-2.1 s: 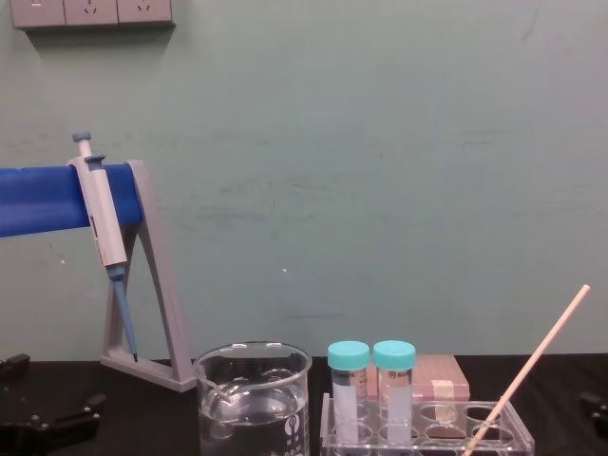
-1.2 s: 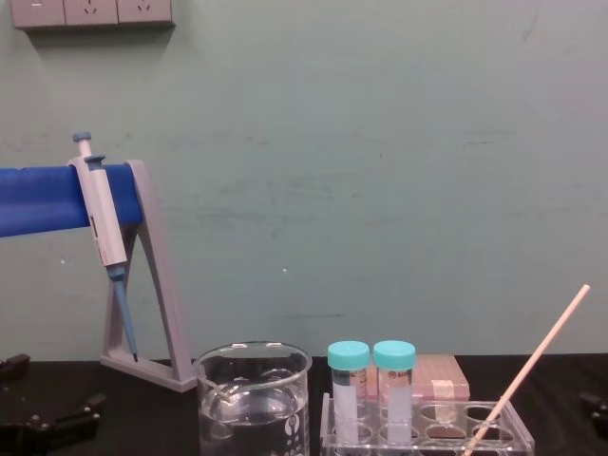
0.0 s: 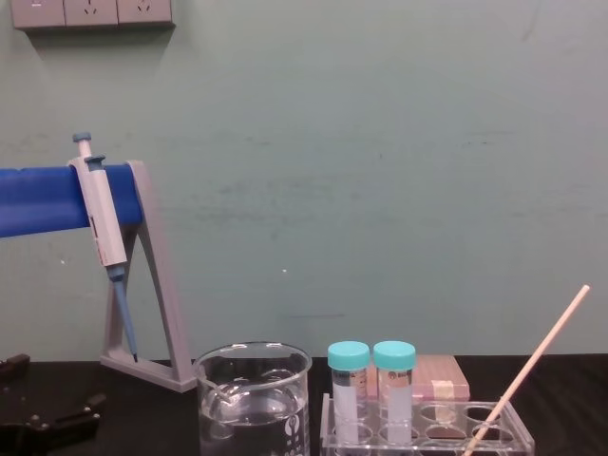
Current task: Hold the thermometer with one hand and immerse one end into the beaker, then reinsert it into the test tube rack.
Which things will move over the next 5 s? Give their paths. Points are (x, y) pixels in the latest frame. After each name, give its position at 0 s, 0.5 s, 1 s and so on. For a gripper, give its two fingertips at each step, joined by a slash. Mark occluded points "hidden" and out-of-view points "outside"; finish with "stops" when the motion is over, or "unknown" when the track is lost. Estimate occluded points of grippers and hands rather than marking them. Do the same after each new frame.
thin wooden stick (thermometer): (517, 383) (517, 383) (517, 383) (517, 383) (517, 383) (517, 383) (515, 381) (516, 378) (508, 367) (490, 312) (477, 202)
right gripper: outside (589, 330)/(605, 321) (553, 319)/(586, 324) (527, 322)/(554, 329) (508, 323)/(533, 331) (506, 320)/(528, 328) (511, 322)/(525, 328) (519, 323)/(523, 325) (505, 309)/(510, 311) (477, 250)/(482, 252) (460, 135)/(465, 137)

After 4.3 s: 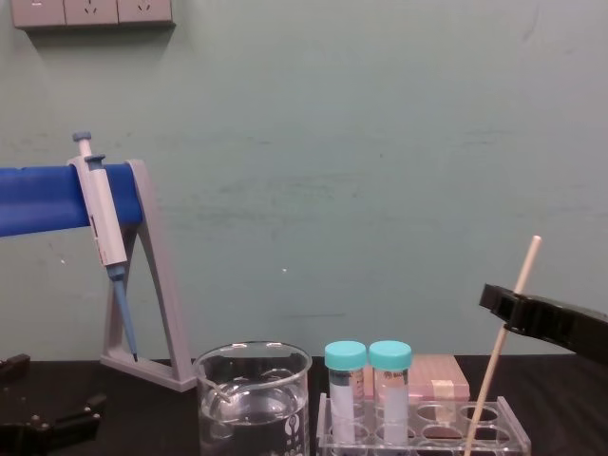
thin wooden stick (thermometer): (495, 356) (482, 246) (469, 135) (396, 110) (301, 152) (272, 237) (249, 307) (251, 316) (253, 325) (254, 331) (254, 331)
right gripper: (484, 295)/(488, 297) (467, 181)/(472, 183) (450, 66)/(455, 69) (373, 43)/(378, 45) (273, 92)/(279, 93) (242, 180)/(247, 180) (217, 253)/(222, 251) (218, 261)/(223, 260) (220, 270)/(224, 268) (220, 276)/(225, 273) (220, 276)/(225, 273)

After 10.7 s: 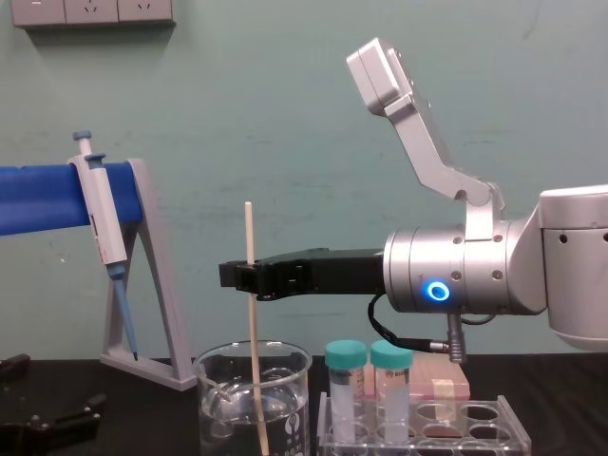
thin wooden stick (thermometer): (254, 331) (254, 331) (256, 314) (309, 257) (396, 175) (483, 92) (507, 210) (487, 268) (470, 288) (461, 313) (464, 341)
right gripper: (220, 276)/(225, 273) (220, 276)/(225, 273) (223, 261)/(228, 258) (278, 203)/(283, 202) (369, 118)/(373, 118) (459, 32)/(464, 34) (478, 156)/(483, 156) (453, 217)/(458, 217) (436, 238)/(441, 237) (428, 264)/(433, 262) (430, 291)/(435, 288)

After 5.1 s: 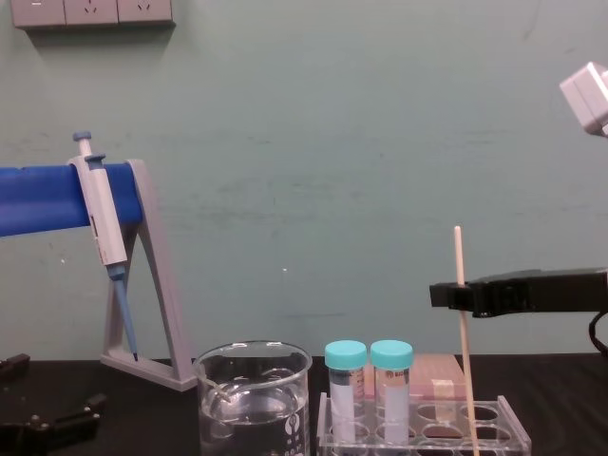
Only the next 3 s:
thin wooden stick (thermometer): (465, 347) (471, 358) (476, 369) (481, 378) stops
right gripper: (431, 296)/(436, 294) (437, 295)/(445, 293) (443, 293)/(454, 292) (456, 284)/(470, 284) (500, 247)/(512, 244) (531, 268)/(538, 261) (544, 378)/(541, 363)

